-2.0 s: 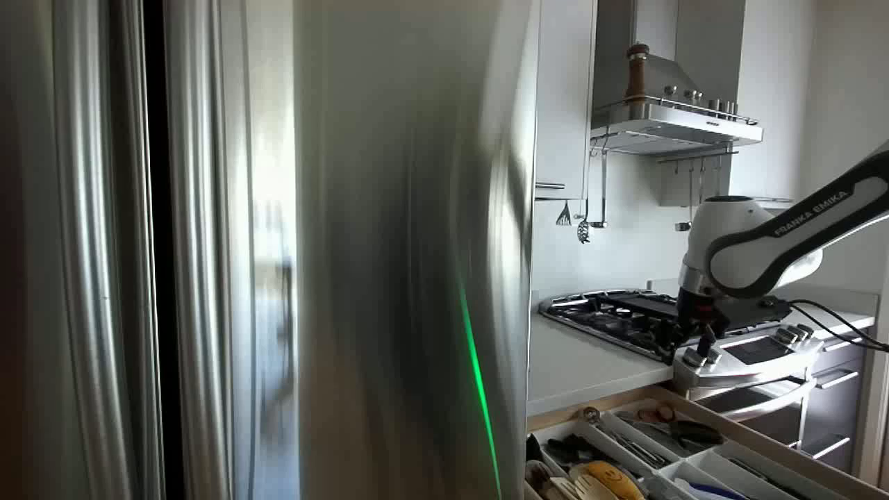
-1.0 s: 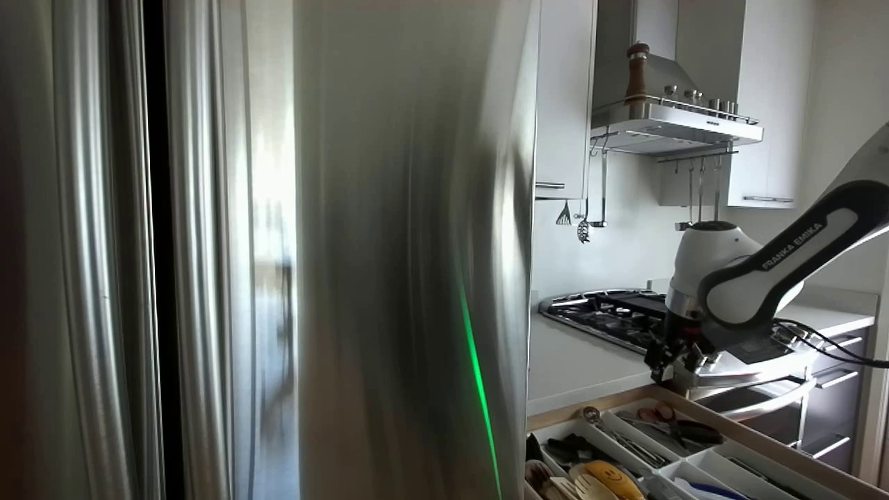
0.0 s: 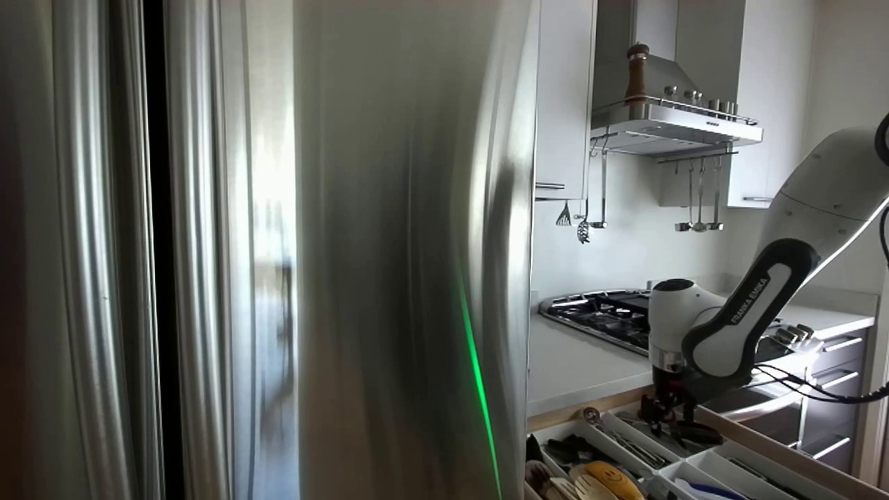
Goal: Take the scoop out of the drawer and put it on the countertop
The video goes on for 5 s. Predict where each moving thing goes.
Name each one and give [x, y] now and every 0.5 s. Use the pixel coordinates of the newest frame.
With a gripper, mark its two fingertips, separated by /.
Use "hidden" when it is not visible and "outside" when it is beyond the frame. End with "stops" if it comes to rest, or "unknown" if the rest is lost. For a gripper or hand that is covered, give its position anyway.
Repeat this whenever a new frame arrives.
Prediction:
gripper: [686, 421]/[657, 434] [677, 424]/[648, 436] [650, 433]/[632, 441] [634, 448]/[628, 450] [632, 446]/[624, 449] [632, 446]/[627, 449] [631, 448]/[629, 449] [629, 443]/[627, 444] [629, 431]/[627, 432] [633, 436]/[630, 437] [634, 441]/[632, 442]

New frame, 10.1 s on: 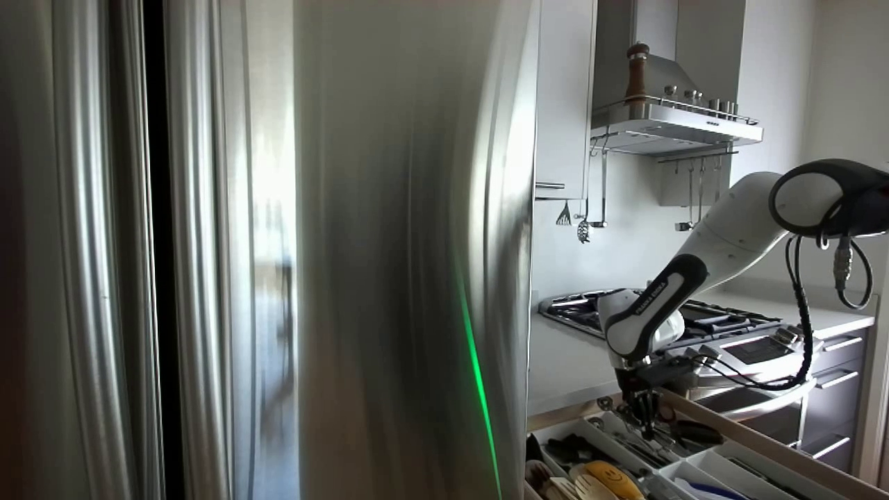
metal scoop: [640, 428] [649, 427] [657, 426] [655, 409] [631, 370] [597, 345] [579, 349] [579, 353] [578, 357] [572, 348] [566, 337]
gripper: [650, 438]/[648, 439] [662, 439]/[660, 439] [672, 438]/[671, 438] [676, 421]/[676, 421] [651, 380]/[650, 380] [609, 357]/[608, 357] [585, 361]/[583, 361] [586, 364]/[585, 364] [584, 368]/[581, 368] [582, 361]/[573, 360] [573, 341]/[564, 340]

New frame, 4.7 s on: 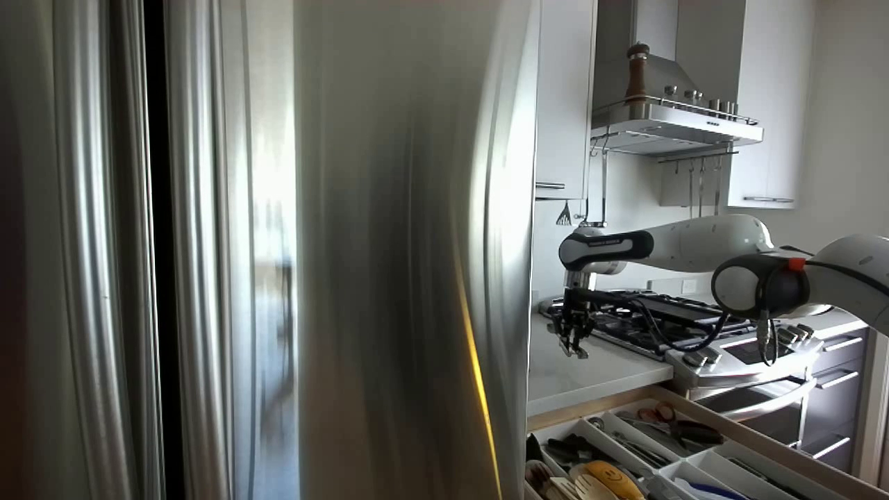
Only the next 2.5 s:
gripper: [576, 351]/[567, 351] [573, 343]/[564, 343] [573, 357]/[564, 357] [570, 362]/[569, 362] [568, 341]/[567, 341] [580, 322]/[570, 324]

